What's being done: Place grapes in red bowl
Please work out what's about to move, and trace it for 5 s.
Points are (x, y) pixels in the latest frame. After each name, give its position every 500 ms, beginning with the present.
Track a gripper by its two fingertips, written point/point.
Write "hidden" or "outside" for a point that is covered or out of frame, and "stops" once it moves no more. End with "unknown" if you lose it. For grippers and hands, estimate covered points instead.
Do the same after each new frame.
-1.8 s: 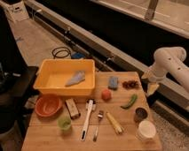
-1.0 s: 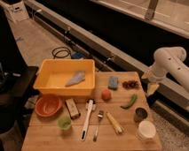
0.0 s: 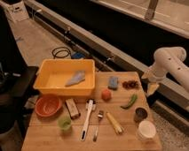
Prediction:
bunch of red grapes: (131, 85) (131, 85) (131, 85) (131, 85) (131, 85) (131, 85) (131, 85) (131, 85) (131, 85) (131, 85) (132, 81)
robot's right gripper: (149, 95)/(142, 79) (149, 95)/(142, 79) (148, 82)/(142, 67) (143, 77)/(137, 63) (142, 81)/(138, 66) (136, 87)/(131, 73) (132, 90)/(127, 77) (128, 90)/(123, 78) (127, 87)/(126, 83) (130, 86)/(130, 85) (134, 79)/(133, 78)

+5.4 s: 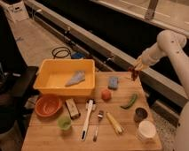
bunch of red grapes: (134, 73) (126, 69) (122, 66) (120, 66) (109, 68) (86, 74) (64, 80) (60, 81) (57, 83) (46, 87) (33, 93)
robot's right gripper: (135, 70)/(135, 69) (129, 61)/(128, 60) (125, 62)/(124, 60) (125, 62)/(124, 61) (113, 62)/(113, 61) (88, 67)/(87, 66) (65, 75)/(64, 74) (62, 76)/(61, 75) (60, 78)/(58, 77) (39, 84)/(37, 83) (32, 89)/(30, 88)

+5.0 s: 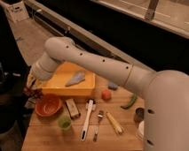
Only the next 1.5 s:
robot's right gripper: (32, 89)/(30, 88) (36, 93)/(27, 88) (39, 95)/(25, 85) (46, 97)/(25, 82)

